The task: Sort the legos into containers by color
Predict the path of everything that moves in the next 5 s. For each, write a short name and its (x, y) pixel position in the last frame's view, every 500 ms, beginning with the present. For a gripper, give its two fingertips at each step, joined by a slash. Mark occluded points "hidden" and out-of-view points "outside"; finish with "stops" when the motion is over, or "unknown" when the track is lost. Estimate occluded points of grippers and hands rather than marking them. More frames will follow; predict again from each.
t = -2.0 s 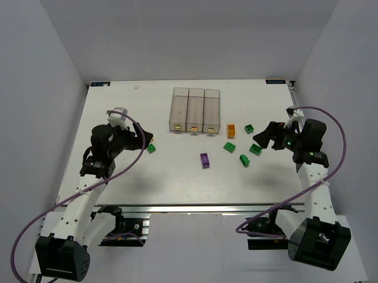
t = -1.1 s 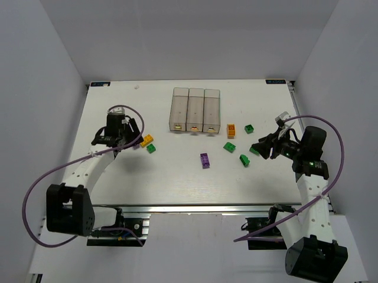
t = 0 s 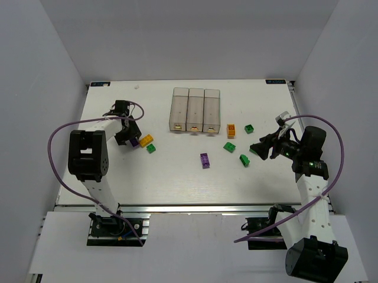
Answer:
small purple lego brick: (133, 141) (131, 140) (164, 117) (177, 106) (181, 107) (181, 107) (181, 107) (181, 107) (181, 107) hidden (181, 107)
long purple lego brick: (205, 160) (205, 160) (205, 160) (205, 160) (205, 160) (205, 160) (205, 160) hidden hidden hidden (177, 117)
robot's left gripper: (125, 144)/(137, 138) (127, 139)/(133, 137) (164, 105)/(169, 105) (175, 100)/(183, 99) (174, 106)/(174, 106) (133, 129)/(148, 129) (125, 133)/(142, 133) (124, 132)/(141, 132) (126, 132)/(143, 132) (127, 133)/(144, 133) (130, 134)/(145, 135)
robot's right gripper: (251, 145)/(259, 139) (252, 144)/(258, 139) (250, 143)/(250, 143) (247, 146)/(249, 144) (237, 152)/(242, 146) (206, 167)/(214, 157) (196, 164)/(208, 157) (201, 162)/(205, 159) (183, 127)/(189, 122) (174, 111)/(180, 107) (178, 110)/(188, 105)

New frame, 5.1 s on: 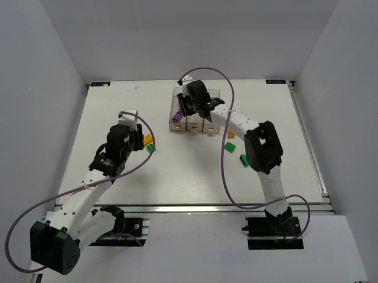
long yellow lego brick: (146, 140) hidden hidden (146, 140) (144, 141) (145, 129) (187, 112) (196, 114) (199, 119) stops
robot's left gripper: (135, 135)/(143, 135) (140, 142)/(153, 143) (142, 140)/(157, 143) (141, 133)/(154, 137) (142, 137)/(148, 139) (145, 121)/(152, 122) (185, 106)/(191, 107) (193, 104)/(201, 105) (191, 112)/(191, 112) (146, 132)/(160, 135) (140, 133)/(155, 137)
robot's right gripper: (182, 110)/(187, 108) (208, 147)/(213, 129) (226, 159)/(228, 155) (228, 156)/(231, 151) (229, 156)/(232, 151) (231, 152)/(232, 151) (239, 143)/(239, 143) (241, 143)/(241, 143) (235, 147)/(243, 141) (226, 131)/(239, 127) (226, 128)/(237, 126)

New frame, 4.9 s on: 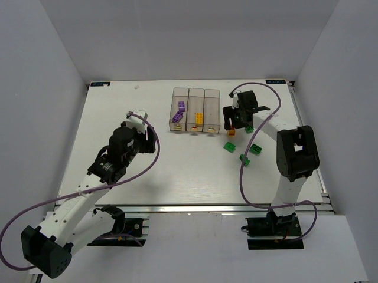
rounded yellow-orange lego brick: (231, 131) (231, 123) (223, 110) (199, 105) (193, 114) stops
square green lego brick: hidden hidden hidden hidden (151, 149) hidden hidden (151, 149) (151, 149) hidden (207, 109)
robot's left gripper: (141, 134)/(156, 137) (139, 133)/(155, 136) (140, 135)/(156, 138) (139, 137)/(156, 141) (141, 138)/(154, 141) (144, 149)/(158, 151) (147, 149)/(160, 147) (147, 149)/(160, 145) (150, 150)/(155, 148) (166, 144)/(172, 143) (207, 110)/(212, 110)
robot's right gripper: (226, 128)/(238, 125) (232, 130)/(238, 129) (218, 107)/(223, 104) (197, 107)/(202, 105) (193, 109)/(201, 106) (228, 125)/(240, 117) (235, 141)/(244, 132) (241, 140)/(250, 130) (244, 140)/(252, 131) (252, 135)/(252, 135) (258, 133)/(258, 133)

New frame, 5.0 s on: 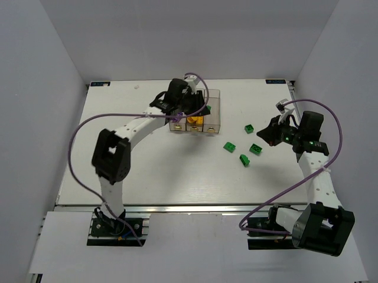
square green lego brick: (207, 109) hidden (214, 127) (214, 127) (214, 127) (214, 127) (214, 127) (214, 127) (214, 127) (214, 127) hidden
square green lego brick: (249, 129) (249, 129) (249, 129) (249, 129) (249, 129) (249, 129) hidden hidden (211, 113) stops
robot's left gripper: (204, 112)/(209, 113) (208, 112)/(214, 112) (207, 113)/(214, 113) (171, 131)/(184, 140) (150, 134)/(167, 143) (149, 134)/(166, 142) (149, 134)/(166, 143) (150, 136)/(167, 144) (156, 138)/(171, 149) (194, 151)/(199, 155) (230, 142)/(244, 145)
robot's right gripper: (257, 133)/(257, 133) (255, 134)/(261, 131) (254, 136)/(261, 133) (247, 139)/(262, 133) (245, 128)/(258, 123) (244, 131)/(254, 128) (241, 129)/(246, 127) (214, 113)/(218, 109) (210, 118)/(217, 112) (241, 127)/(249, 125) (258, 130)/(267, 128)

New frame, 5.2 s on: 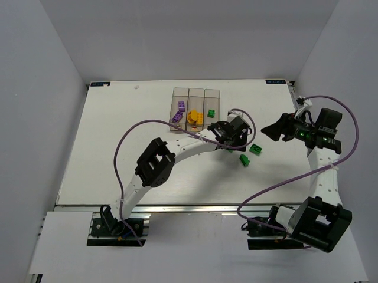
rectangular green lego brick: (230, 147) (230, 147) (230, 147) (230, 147) (225, 151) (210, 159) hidden hidden (214, 122) stops
robot's left gripper: (225, 145)/(242, 147) (223, 147)/(239, 144) (226, 147)/(240, 142) (227, 147)/(236, 144) (221, 150)/(227, 148) (207, 154)/(214, 155) (218, 102)/(225, 103) (207, 104)/(214, 105) (208, 109)/(217, 111) (190, 131)/(201, 139) (176, 143)/(187, 154)
robot's right gripper: (262, 129)/(271, 127) (266, 129)/(274, 128) (270, 129)/(279, 128) (273, 129)/(281, 128) (274, 130)/(281, 130) (274, 131)/(280, 130) (267, 132)/(273, 131) (261, 135)/(268, 133) (255, 139)/(264, 136) (250, 147)/(264, 141) (253, 148)/(264, 141)

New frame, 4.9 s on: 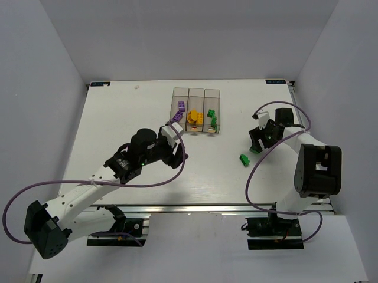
wide green lego brick: (256, 149) hidden hidden (211, 107) (209, 119) stops
narrow green lego brick: (245, 160) (245, 160) (245, 160) (245, 160) (245, 160) (245, 160) hidden hidden (217, 113) (214, 119) (214, 119)
robot's left gripper: (178, 144)/(188, 155) (176, 142)/(186, 154) (176, 143)/(186, 155) (174, 145)/(185, 157) (189, 152)/(197, 157) (190, 151)/(200, 156) (166, 148)/(181, 156) (162, 142)/(177, 150) (158, 140)/(175, 149) (157, 141)/(174, 149) (161, 141)/(179, 151)
robot's right gripper: (253, 148)/(265, 141) (253, 149)/(258, 145) (240, 136)/(243, 132) (208, 109)/(212, 105) (209, 115)/(217, 109) (236, 153)/(246, 144) (239, 162)/(248, 155) (238, 153)/(241, 151) (214, 113)/(217, 111) (209, 114)/(221, 107) (232, 142)/(246, 132)

